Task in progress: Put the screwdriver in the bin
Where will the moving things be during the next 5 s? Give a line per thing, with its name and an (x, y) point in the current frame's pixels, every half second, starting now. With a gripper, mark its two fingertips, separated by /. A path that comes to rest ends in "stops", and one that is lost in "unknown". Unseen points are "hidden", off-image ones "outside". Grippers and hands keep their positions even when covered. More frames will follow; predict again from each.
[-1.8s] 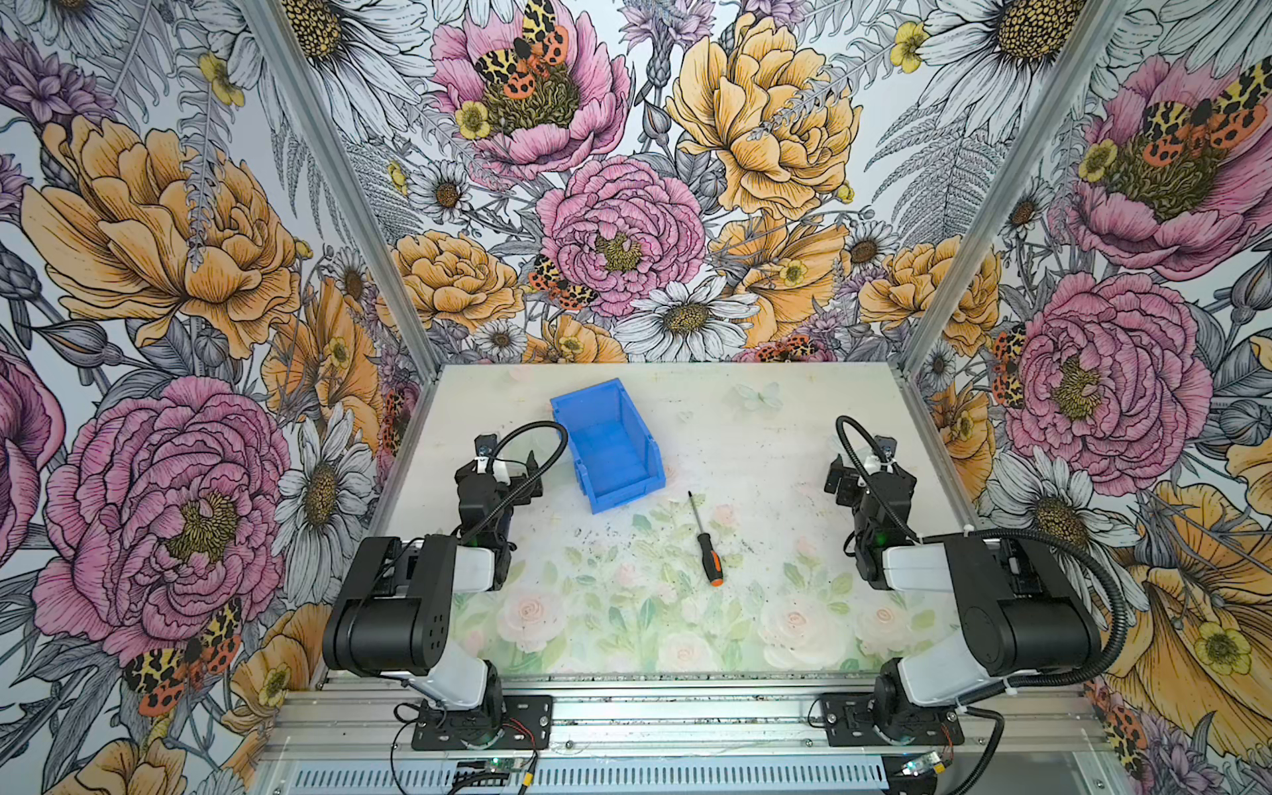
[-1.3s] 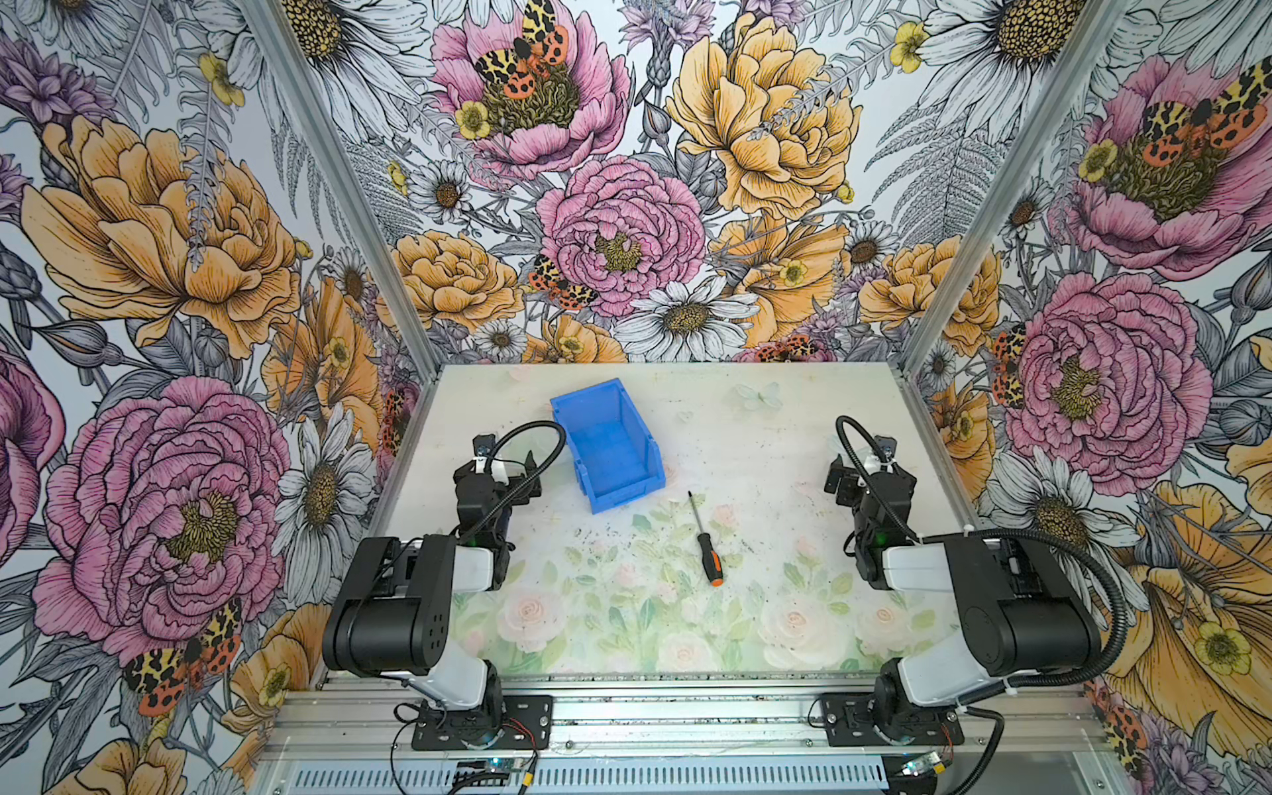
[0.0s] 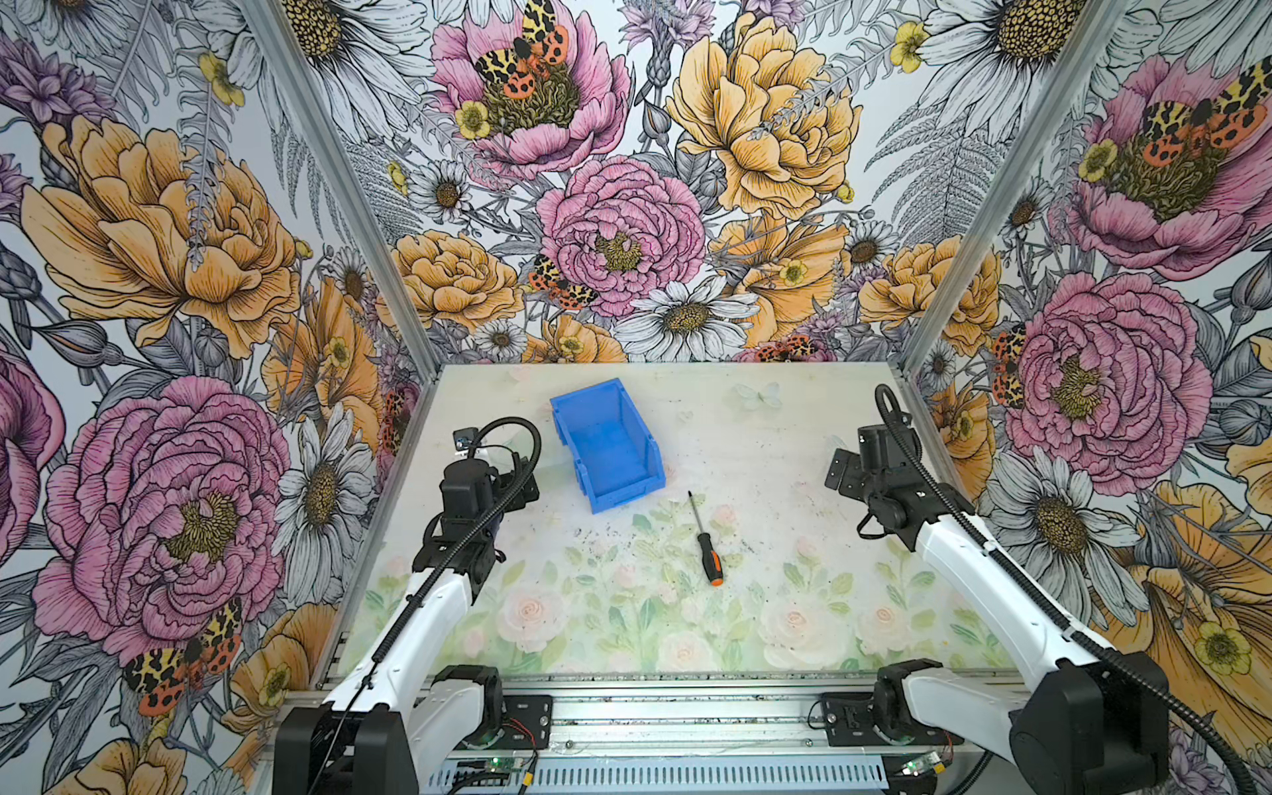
black and orange screwdriver: (706, 545) (706, 545) (706, 545) (706, 545) (706, 545) (710, 545) (710, 529) (680, 480) (640, 450) (619, 444) (618, 450)
robot's left gripper: (473, 473)/(526, 461) (475, 491)/(530, 480) (482, 500)/(537, 490) (490, 498)/(544, 492) stops
robot's right gripper: (839, 464)/(895, 481) (764, 514)/(816, 521) (704, 543)/(753, 533) (687, 567)/(728, 554) (695, 569)/(722, 561) (704, 569)/(718, 565) (718, 559)/(732, 555) (681, 495)/(696, 490) (636, 468)/(651, 464) (617, 464)/(631, 459) (615, 464)/(629, 460)

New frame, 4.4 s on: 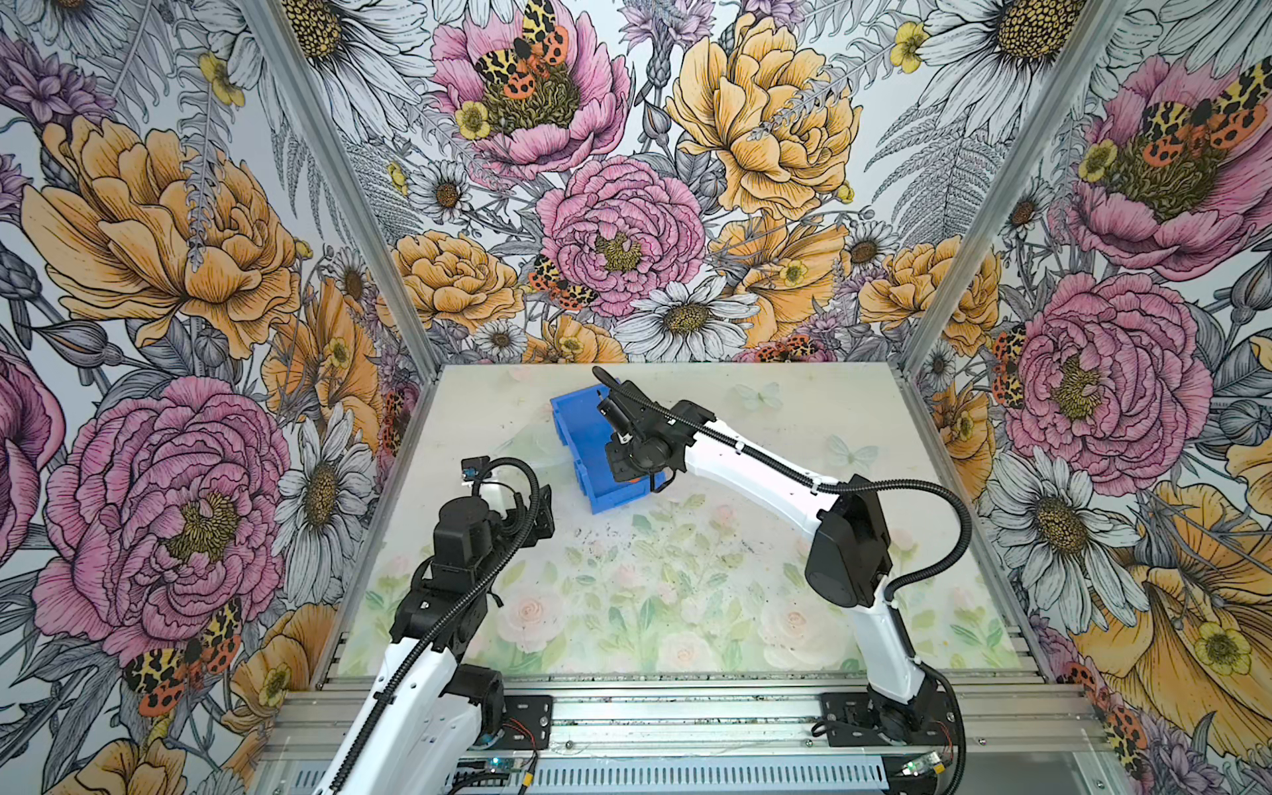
robot's left gripper: (494, 495)/(548, 489) (497, 495)/(550, 490) (498, 498)/(551, 493) (498, 498)/(551, 493) (497, 498)/(550, 492) (497, 498)/(550, 492) (490, 497)/(544, 490) (489, 510)/(541, 496) (466, 501)/(523, 488) (454, 521)/(510, 508) (470, 506)/(523, 500)
robot's right gripper: (620, 463)/(634, 458) (616, 465)/(629, 461) (613, 472)/(626, 468) (624, 474)/(637, 471) (625, 475)/(638, 472) (624, 475)/(639, 471) (615, 465)/(635, 460) (628, 441)/(652, 436) (678, 465)/(713, 452) (760, 476)/(815, 467) (855, 495)/(912, 509)

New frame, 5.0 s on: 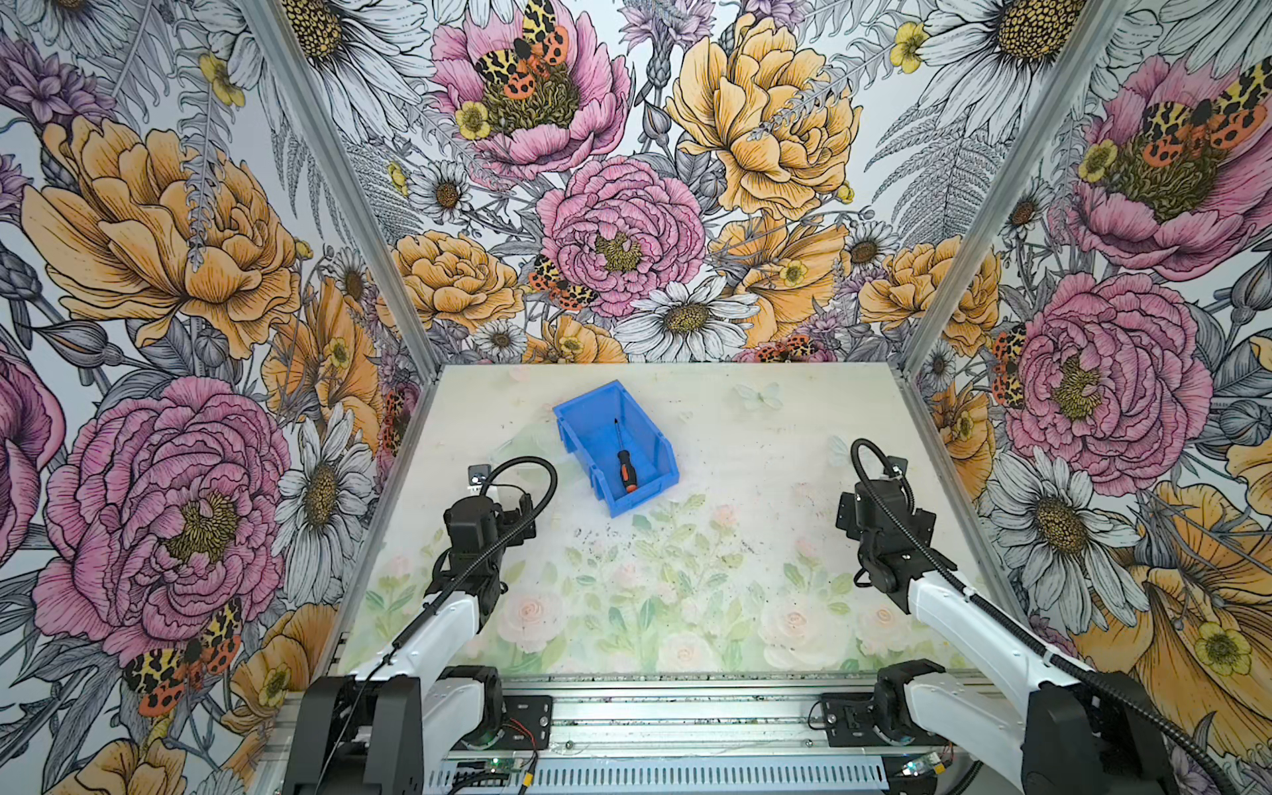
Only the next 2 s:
robot's left gripper: (471, 504)/(524, 498) (486, 462)/(536, 460) stops
robot's right gripper: (855, 499)/(912, 512) (839, 473)/(892, 482) (843, 456)/(895, 467) (832, 459)/(883, 466) (830, 459)/(880, 465)

